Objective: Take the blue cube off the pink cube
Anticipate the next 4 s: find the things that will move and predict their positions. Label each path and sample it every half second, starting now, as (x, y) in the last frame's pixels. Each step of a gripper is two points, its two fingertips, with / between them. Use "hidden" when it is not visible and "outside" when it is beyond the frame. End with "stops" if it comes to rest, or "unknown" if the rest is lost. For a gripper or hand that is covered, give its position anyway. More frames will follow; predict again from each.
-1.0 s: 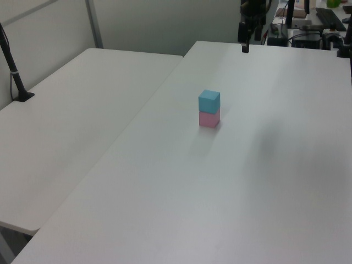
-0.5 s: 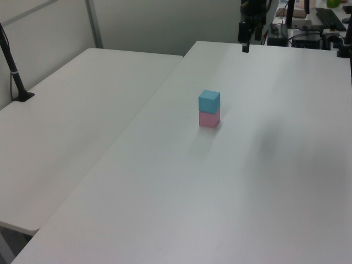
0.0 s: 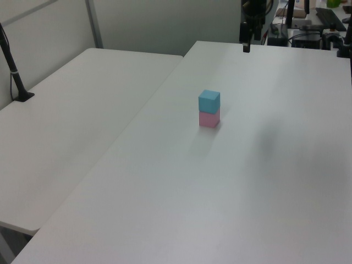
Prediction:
blue cube: (210, 102) (210, 102) (210, 102) (210, 102) (209, 96) (218, 85) (227, 83) (228, 91) (228, 91)
gripper: (257, 41)/(247, 52) (245, 53)/(236, 64) (225, 78)/(218, 91) (220, 95)/(211, 107) (213, 99)/(208, 106) (225, 81)/(221, 88) (232, 81)/(228, 89) (231, 76)/(225, 87) (242, 45)/(234, 55)

